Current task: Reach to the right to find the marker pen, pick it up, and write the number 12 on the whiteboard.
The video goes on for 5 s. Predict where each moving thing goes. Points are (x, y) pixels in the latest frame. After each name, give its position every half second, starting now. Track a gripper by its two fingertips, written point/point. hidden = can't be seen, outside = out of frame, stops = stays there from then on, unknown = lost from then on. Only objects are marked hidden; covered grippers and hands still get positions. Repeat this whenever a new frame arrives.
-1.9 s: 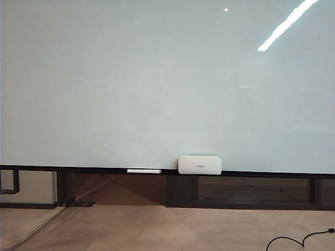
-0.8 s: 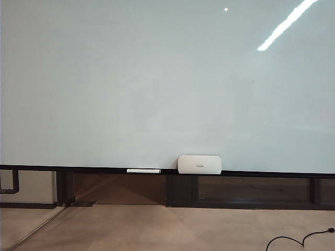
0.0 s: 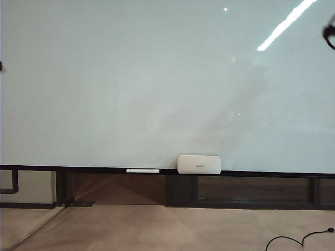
robot's left gripper: (17, 71)/(17, 71) (83, 74)/(83, 74) (102, 78)/(102, 78) (99, 81)/(99, 81) (96, 88)/(96, 88) (94, 93)/(94, 93) (94, 96)/(94, 96) (95, 102)/(95, 102) (95, 99)/(95, 99) stops

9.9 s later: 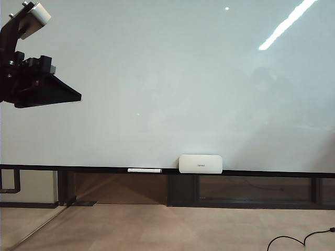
white marker pen: hidden hidden hidden hidden hidden (254, 43) (220, 33) (196, 28) (185, 25) (183, 25) (182, 25)
robot's left gripper: (93, 99)/(93, 99) (93, 99)/(93, 99) (94, 101)/(94, 101) (108, 81)/(108, 81) (106, 38)/(106, 38) (76, 12)/(76, 12) outside outside outside outside outside
robot's right gripper: outside outside outside outside outside (299, 36)/(305, 37) (223, 30)/(227, 31) (210, 21)/(214, 23) (187, 21)/(191, 23) (189, 17)/(193, 19) (186, 19)/(190, 21)

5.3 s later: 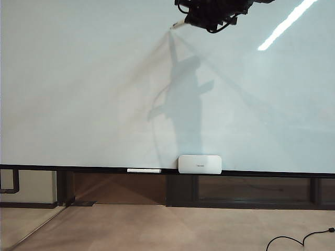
white marker pen: (181, 24) (180, 28) (180, 25) (181, 26) (179, 34) (175, 51) (175, 57) (176, 52) (179, 33) (183, 25) (188, 23)
robot's right gripper: (185, 20)/(189, 22) (184, 25)/(188, 27) (184, 22)/(188, 23) (185, 23)/(189, 25) (186, 31)/(191, 32) (182, 50)/(186, 51) (182, 55)/(186, 56) (181, 58)/(185, 59) (180, 20)/(185, 21) (186, 20)/(190, 21) (194, 18)/(198, 19)

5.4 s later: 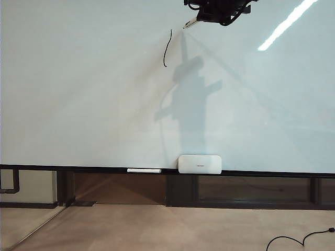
white marker pen: (193, 22) (194, 22) (194, 24) (195, 25) (194, 26) (194, 27) (198, 27) (203, 25) (209, 24) (210, 31) (210, 40)
robot's right gripper: (196, 18)/(201, 19) (198, 18)/(203, 19) (198, 21)/(202, 22) (200, 22)/(204, 22) (200, 24)/(204, 25) (200, 26)/(204, 27) (204, 26)/(209, 27) (214, 19)/(219, 19) (215, 22)/(220, 22) (216, 35)/(220, 35) (216, 41)/(220, 41)

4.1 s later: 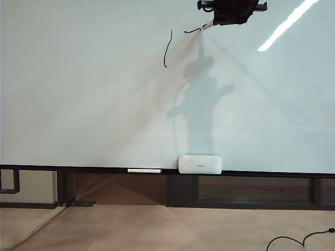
white marker pen: (209, 25) (210, 33) (210, 40) (210, 40) (206, 43) (200, 46) (197, 46) (195, 55) (201, 62) (213, 61) (229, 33)
robot's right gripper: (215, 23)/(220, 24) (216, 39)/(220, 39) (216, 41)/(220, 41) (215, 41)/(220, 41) (214, 40)/(218, 41) (203, 46)/(207, 46) (201, 45)/(205, 46) (200, 60)/(204, 60) (203, 64)/(207, 64) (218, 58)/(223, 58) (233, 23)/(239, 23)

